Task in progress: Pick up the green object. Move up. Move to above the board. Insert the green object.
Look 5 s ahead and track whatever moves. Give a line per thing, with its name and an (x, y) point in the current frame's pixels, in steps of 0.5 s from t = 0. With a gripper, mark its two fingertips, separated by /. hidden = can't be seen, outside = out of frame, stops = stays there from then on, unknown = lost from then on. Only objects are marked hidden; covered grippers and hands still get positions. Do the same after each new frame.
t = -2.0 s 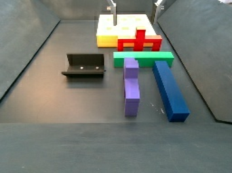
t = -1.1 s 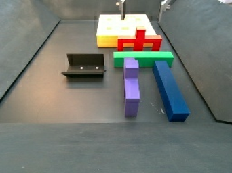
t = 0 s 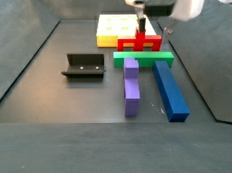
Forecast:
gripper: (141, 31)/(163, 41) (137, 32)/(150, 44) (135, 40)/(140, 53) (130, 43)/(133, 56) (130, 36)/(131, 48) (138, 38)/(140, 50) (138, 42)/(140, 55) (141, 44)/(143, 57) (140, 47)/(143, 60) (141, 48)/(144, 62) (150, 48)/(154, 62)

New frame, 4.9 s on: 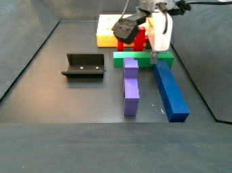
green bar: (143, 59) (143, 59) (143, 59) (143, 59) (143, 59) (143, 59) (143, 60) (143, 60) (144, 57) (145, 55) (149, 34)
gripper: (149, 48)/(153, 62) (152, 48)/(156, 62) (145, 48)/(148, 62) (137, 47)/(141, 60) (135, 48)/(139, 62) (135, 51)/(139, 64) (136, 54)/(138, 60) (135, 53)/(137, 59) (136, 54)/(138, 60) (136, 55)/(138, 61) (138, 38)/(140, 43)

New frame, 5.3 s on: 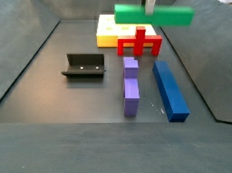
green bar: (153, 15) hidden hidden hidden hidden hidden hidden hidden (137, 3) (134, 7) (135, 9)
gripper: (144, 4)/(148, 7) outside outside outside outside outside outside outside outside (129, 2)/(138, 2) (130, 3)/(139, 3)

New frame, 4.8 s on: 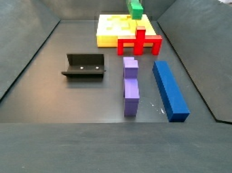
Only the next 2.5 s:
green bar: (134, 8) (135, 11) (135, 15) (136, 18) (136, 20) (134, 20)
gripper: (129, 2)/(139, 2) (129, 5)/(139, 6) (129, 11)/(138, 11) (130, 14)/(139, 15) (130, 16)/(139, 17) (129, 18)/(137, 18)

